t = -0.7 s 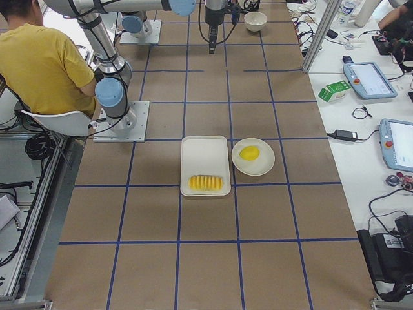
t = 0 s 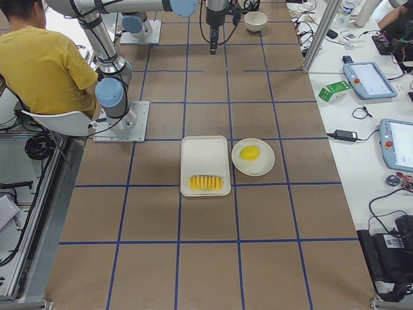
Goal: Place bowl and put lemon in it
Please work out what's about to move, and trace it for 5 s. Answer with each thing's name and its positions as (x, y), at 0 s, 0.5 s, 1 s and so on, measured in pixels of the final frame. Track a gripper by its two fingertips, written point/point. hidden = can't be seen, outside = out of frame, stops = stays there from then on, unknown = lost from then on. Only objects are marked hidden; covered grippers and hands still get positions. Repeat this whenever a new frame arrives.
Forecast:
white bowl: (256, 21) (256, 21) (256, 21) (256, 21) (255, 22) (254, 22) (253, 19) (246, 37) hidden hidden (231, 64)
yellow lemon: (250, 153) (250, 153) (250, 153) (250, 153) (250, 153) (250, 153) (248, 152) (246, 135) (244, 103) (242, 78) (242, 64)
left gripper: (213, 54)/(213, 51) (225, 81)/(224, 76) (237, 107)/(236, 100) (250, 131)/(249, 123) (254, 147)/(253, 138) (254, 159)/(252, 150) (252, 157)/(251, 148) (250, 140)/(249, 132) (246, 109)/(246, 100) (243, 84)/(243, 76) (242, 70)/(242, 63)
right gripper: outside outside outside (255, 17)/(255, 13) (254, 18)/(254, 14) (253, 19)/(253, 15) (252, 16)/(252, 12) (244, 34)/(244, 31) (235, 51)/(235, 48) (231, 58)/(231, 54) (230, 59)/(230, 55)

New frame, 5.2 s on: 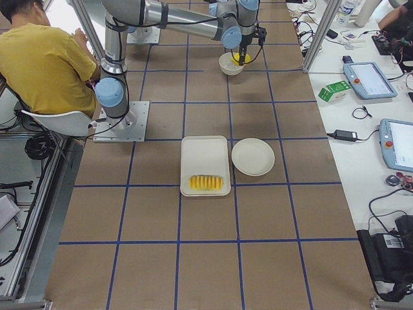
yellow lemon: (241, 59) (238, 60) (235, 61) (233, 63) stops
left gripper: (241, 65)/(241, 57) (238, 65)/(238, 58) (235, 66)/(235, 59) (233, 66)/(232, 60) (233, 65)/(233, 58) (231, 63)/(231, 57) (227, 62)/(227, 56) (223, 61)/(223, 56) stops

